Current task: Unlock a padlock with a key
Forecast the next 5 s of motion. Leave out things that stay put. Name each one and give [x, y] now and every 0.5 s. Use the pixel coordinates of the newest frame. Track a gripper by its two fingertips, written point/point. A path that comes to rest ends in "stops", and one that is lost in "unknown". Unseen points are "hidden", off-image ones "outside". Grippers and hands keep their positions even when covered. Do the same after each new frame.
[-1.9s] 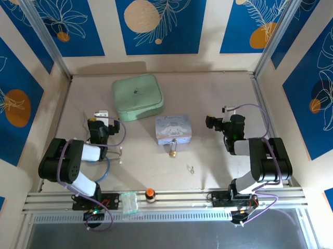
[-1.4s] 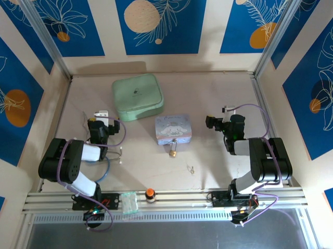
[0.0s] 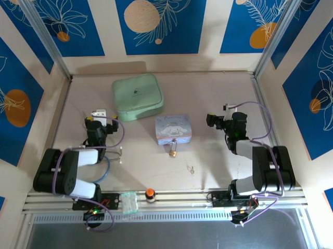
left gripper: [93, 117]/[116, 117] [88, 119]/[108, 109] [113, 131]/[131, 126] [144, 146]/[164, 147] [153, 150]/[172, 151] [156, 151]/[175, 152] [157, 151]/[176, 152] stops
right gripper: [209, 114]/[230, 117] [216, 109]/[235, 113] [199, 136]/[217, 141] [188, 158]/[204, 160] [186, 165]/[201, 165] [186, 167]/[200, 168] [186, 169]/[199, 169] [186, 169]/[199, 169] [188, 169]/[197, 169] [190, 169]/[196, 170] [191, 168]/[195, 169]

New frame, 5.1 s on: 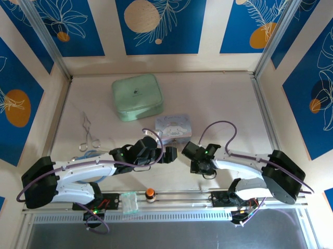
left gripper: [160, 151]/[178, 152] [160, 151]/[178, 151] [160, 151]/[178, 150] [162, 150]/[176, 145] [165, 149]/[173, 144] [164, 148]/[166, 146] [162, 147]/[164, 147] [161, 143]/[163, 147] [163, 141]/[164, 146] [164, 141]/[166, 146] [165, 142]/[167, 146]
right gripper: [191, 168]/[195, 169] [191, 169]/[194, 169] [191, 169]/[194, 169] [188, 166]/[189, 166] [178, 162]/[180, 163] [170, 161]/[171, 162] [165, 156]/[166, 157] [162, 149]/[163, 151] [162, 148]/[163, 150] [164, 148]/[165, 150] [166, 150]/[168, 151]

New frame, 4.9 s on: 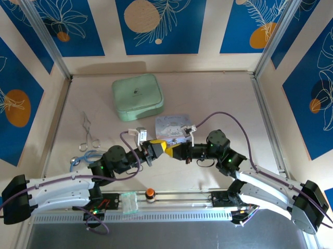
small metal key: hidden hidden [189, 153] [190, 154] [191, 155] [190, 157] [186, 157] [182, 157] stops
left gripper: [165, 142]/[166, 145] [166, 145]/[171, 148] [168, 149]/[175, 151] [170, 151]/[177, 153] [171, 152]/[177, 153] [174, 152]/[178, 152] [174, 151]/[178, 151] [175, 151]/[178, 150] stops
right gripper: [164, 149]/[165, 151] [175, 151]/[176, 153] [185, 153]/[186, 155] [190, 155]/[191, 157] [192, 156]/[193, 158] [190, 157]/[191, 159] [187, 158]/[188, 160] [183, 157]/[183, 160] [182, 156]/[181, 159] stops

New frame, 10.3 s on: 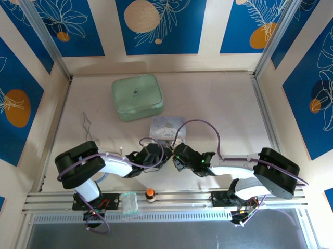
brass padlock: [171, 149] [171, 149] [170, 151] [167, 152] [162, 152] hidden hidden hidden hidden hidden [161, 151]
small metal key: hidden [175, 156] [174, 158] [171, 160] [163, 162] hidden hidden hidden hidden hidden hidden
left gripper: [172, 153]/[174, 150] [171, 153]/[173, 151] [170, 154]/[172, 152] [167, 156]/[170, 154] [160, 157]/[164, 155] [157, 155]/[161, 154] [158, 155]/[162, 155] [159, 155]/[163, 156] [160, 155]/[166, 157] [160, 155]/[171, 159] [155, 153]/[170, 156]
right gripper: [175, 156]/[174, 157] [176, 156]/[175, 157] [176, 154]/[176, 157] [179, 151]/[179, 156] [182, 148]/[183, 153] [183, 147]/[184, 153] [184, 148]/[185, 153] [185, 148]/[186, 154] [186, 149]/[187, 154] [187, 149]/[188, 154] [181, 150]/[183, 155]

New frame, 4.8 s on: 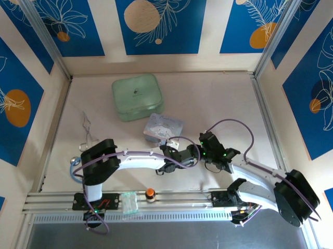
lavender tin box: [163, 130] [163, 130] [163, 130] [164, 130] [165, 130] [169, 130] [173, 131] [176, 130] [179, 130] stops
brass padlock: [161, 151] [161, 151] [161, 151] hidden hidden hidden hidden [174, 149] [178, 149] [182, 150] [184, 150]
small metal key: hidden [161, 160] [161, 160] hidden hidden hidden hidden [176, 159] [178, 159] [181, 160] [182, 159]
left gripper: [160, 156]/[174, 160] [147, 150]/[164, 150] [137, 149]/[155, 148] [136, 149]/[153, 149] [140, 148]/[156, 149] [149, 143]/[161, 149] [158, 139]/[167, 149] [165, 136]/[171, 147] [170, 136]/[174, 145] [175, 140]/[178, 147] [178, 144]/[181, 148]
right gripper: [187, 148]/[188, 154] [170, 153]/[175, 157] [158, 153]/[166, 156] [158, 154]/[164, 156] [162, 155]/[166, 156] [167, 154]/[170, 155] [171, 153]/[173, 155] [175, 151]/[176, 154] [178, 151]/[180, 154] [182, 152]/[184, 156] [184, 152]/[185, 155]

